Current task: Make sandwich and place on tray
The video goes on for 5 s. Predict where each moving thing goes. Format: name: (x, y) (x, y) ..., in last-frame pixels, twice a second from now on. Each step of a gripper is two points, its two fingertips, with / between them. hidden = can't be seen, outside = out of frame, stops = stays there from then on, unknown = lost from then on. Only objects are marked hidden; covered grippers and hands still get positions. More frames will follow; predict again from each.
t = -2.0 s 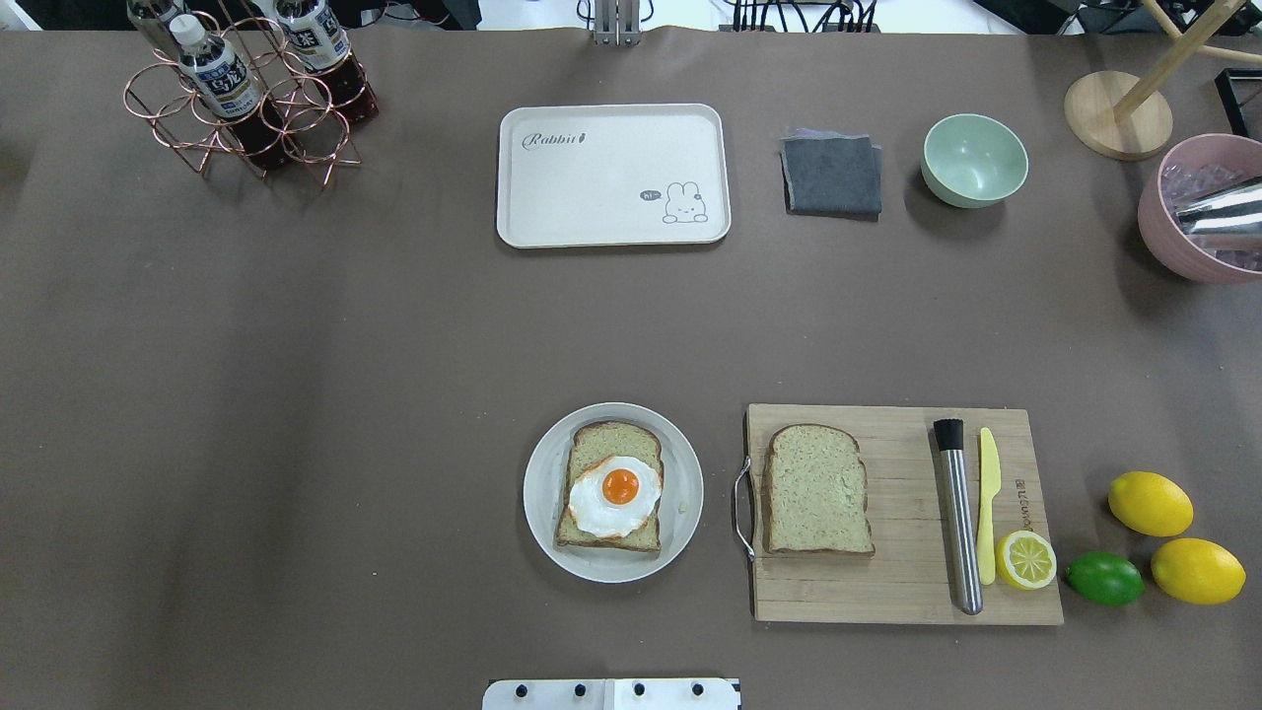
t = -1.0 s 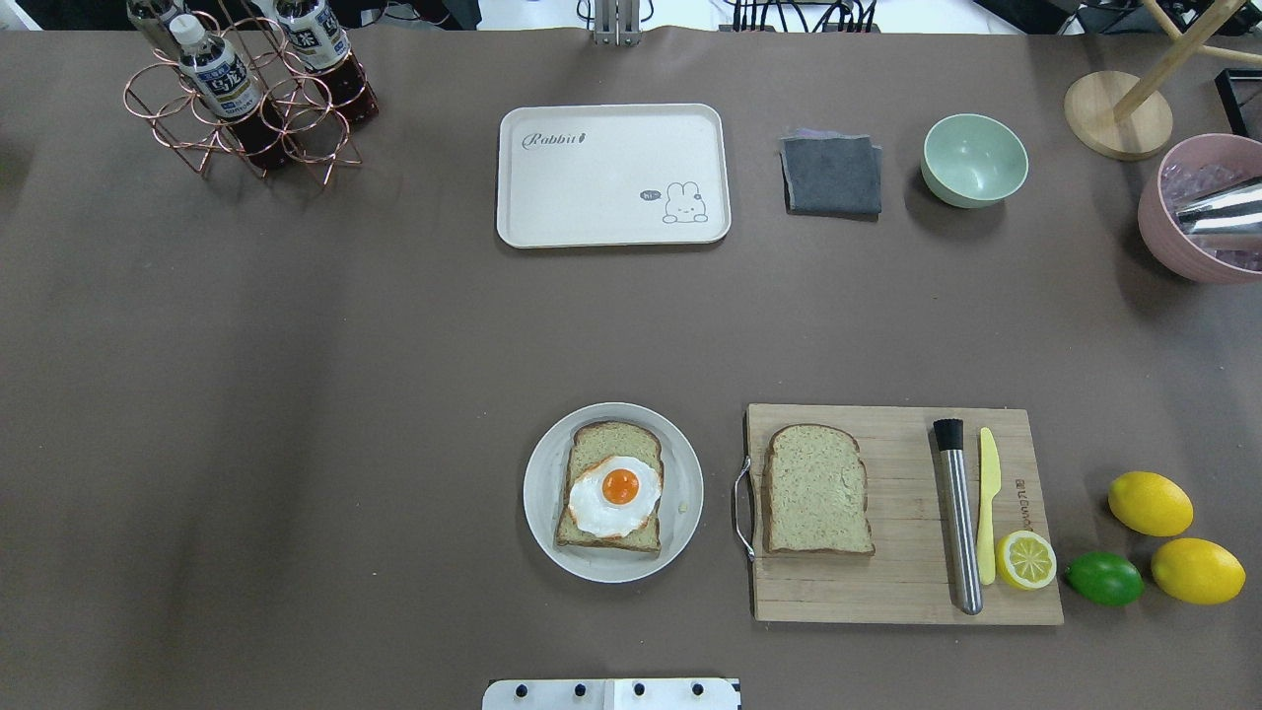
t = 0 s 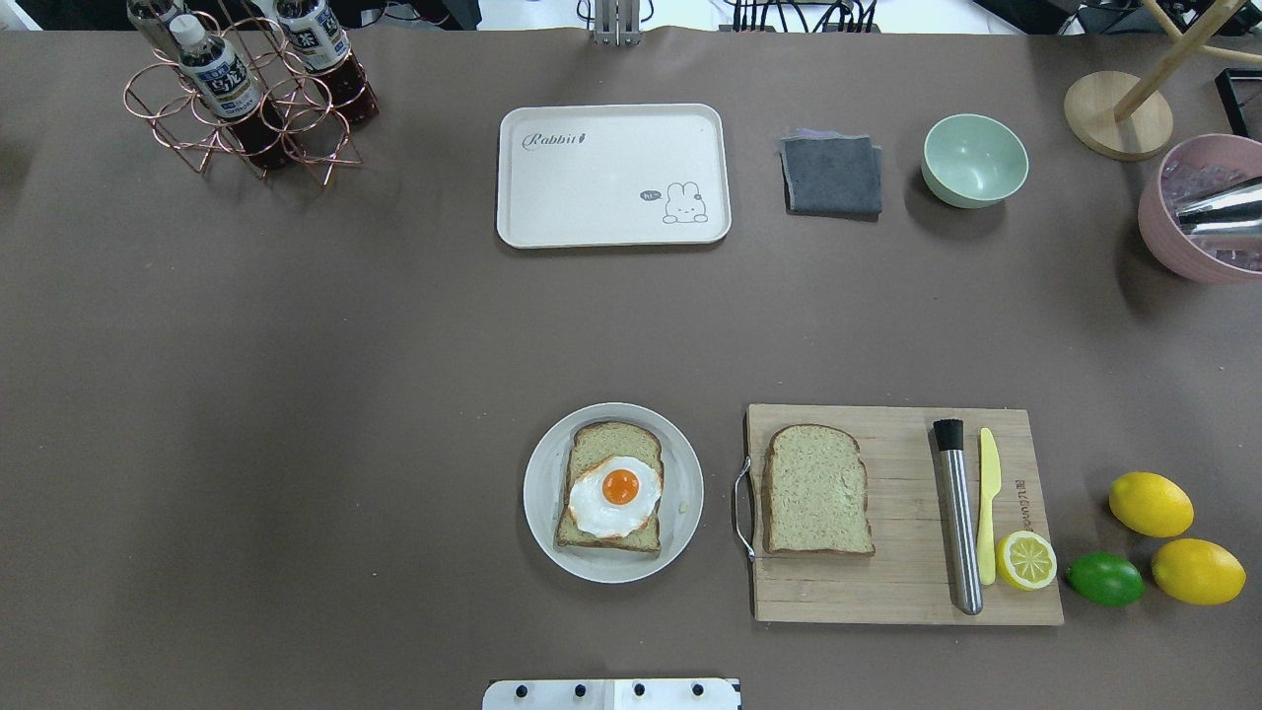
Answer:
plain bread slice: (816, 489) (816, 489) (816, 489) (816, 489) (816, 489) (816, 489) (816, 489) (816, 489) (816, 489) (813, 489) (784, 464)
robot's left gripper: outside outside/(43, 201) (161, 232)/(234, 245) (303, 273)/(377, 282) (331, 278)/(404, 289) stops
robot's right gripper: outside (1203, 223)/outside (995, 278)/(1069, 283) (902, 350)/(975, 368) (852, 422)/(920, 439) (849, 453)/(903, 464) (844, 468)/(882, 474) (843, 474)/(878, 479) (848, 477)/(865, 480) (845, 469)/(851, 470) (800, 439)/(805, 440)

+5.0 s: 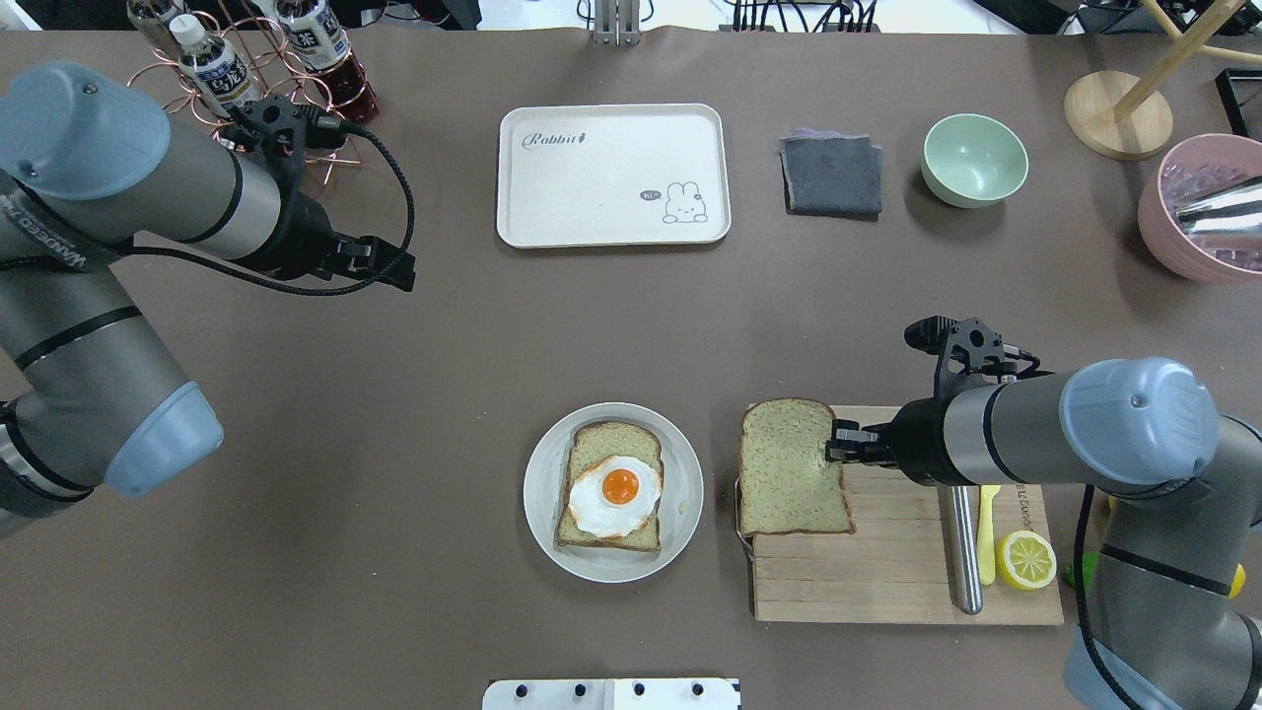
plain bread slice: (793, 467) (711, 468) (646, 486) (606, 496) stops
robot's left gripper: (334, 271)/(408, 282) (334, 273)/(408, 283) (334, 274)/(408, 284) (333, 274)/(407, 284) (333, 275)/(406, 285) (337, 278)/(411, 287) (375, 323)/(449, 329) (434, 375)/(509, 378) (477, 439)/(552, 446) (488, 463)/(552, 471) (509, 467)/(547, 472)
robot's right gripper: (807, 441)/(813, 442) (708, 441)/(712, 443) (652, 481)/(656, 482) (641, 481)/(645, 482) (647, 471)/(652, 472) (666, 404)/(721, 415) (805, 296)/(876, 308) (1048, 220)/(1129, 208) outside outside outside

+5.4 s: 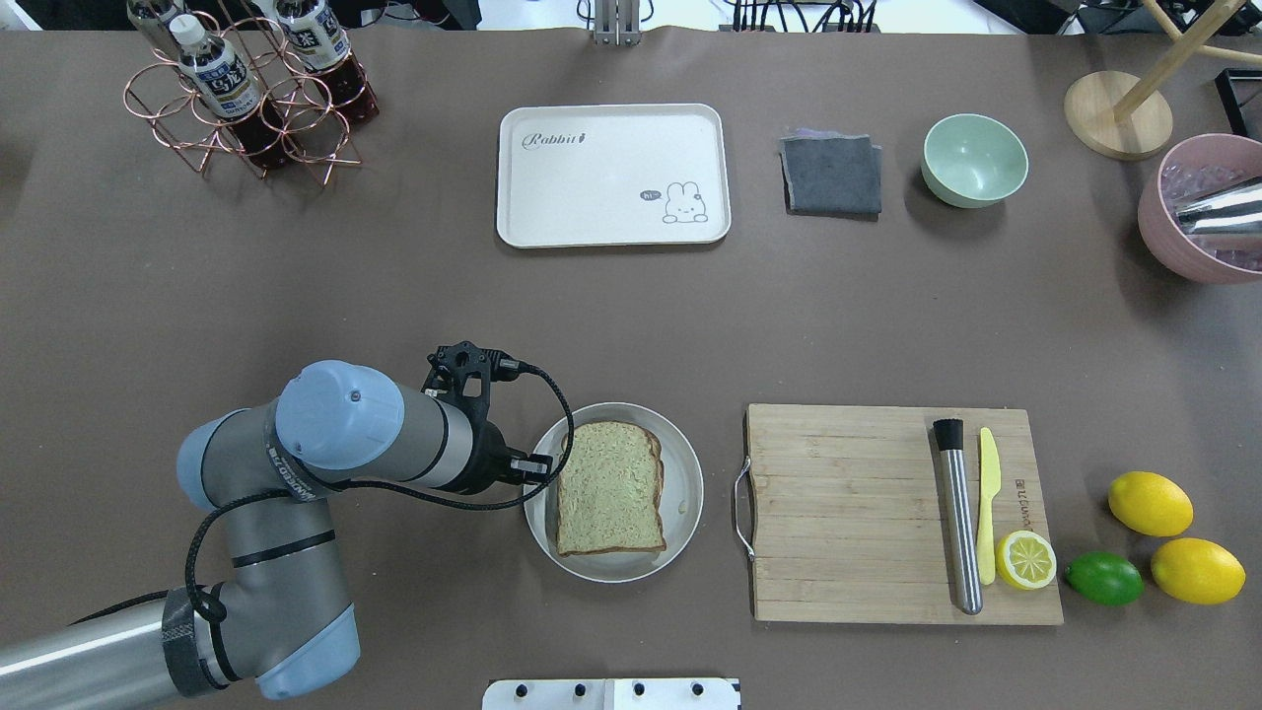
plain bread slice: (609, 489) (608, 486) (591, 390) (582, 248) (597, 169) (618, 137) (628, 159) stops
round white plate: (613, 491) (613, 489) (594, 392) (581, 253) (595, 175) (615, 141) (621, 165) stops
bread slice with egg topping: (611, 489) (610, 486) (592, 391) (583, 253) (597, 176) (616, 145) (624, 165) stops
robot's left gripper: (518, 472)/(549, 476) (534, 475)/(536, 475) (515, 390)/(517, 390) (500, 245)/(502, 245) (520, 147)/(522, 147) (537, 135)/(539, 135) (543, 144)/(561, 143) (506, 126)/(570, 122) (409, 175)/(480, 172) (172, 226)/(249, 238) outside

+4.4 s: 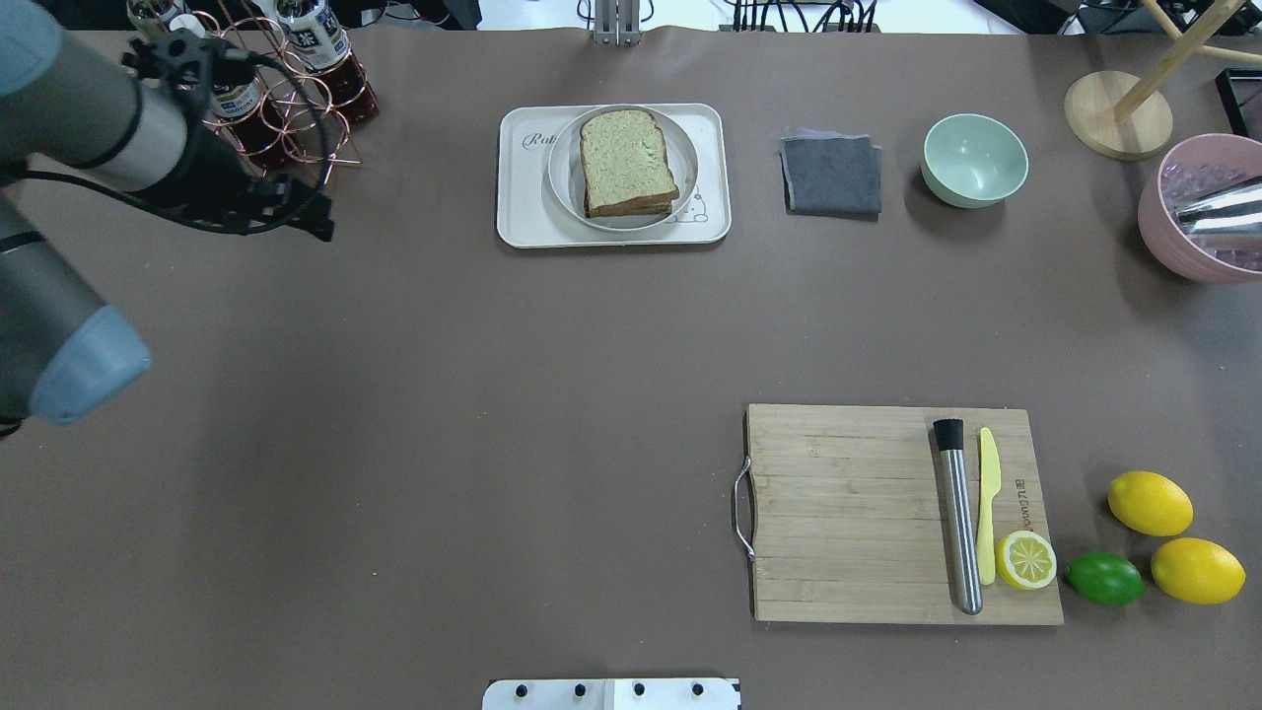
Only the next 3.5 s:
robot's left gripper: (248, 224)/(324, 230) outside outside outside outside outside outside outside

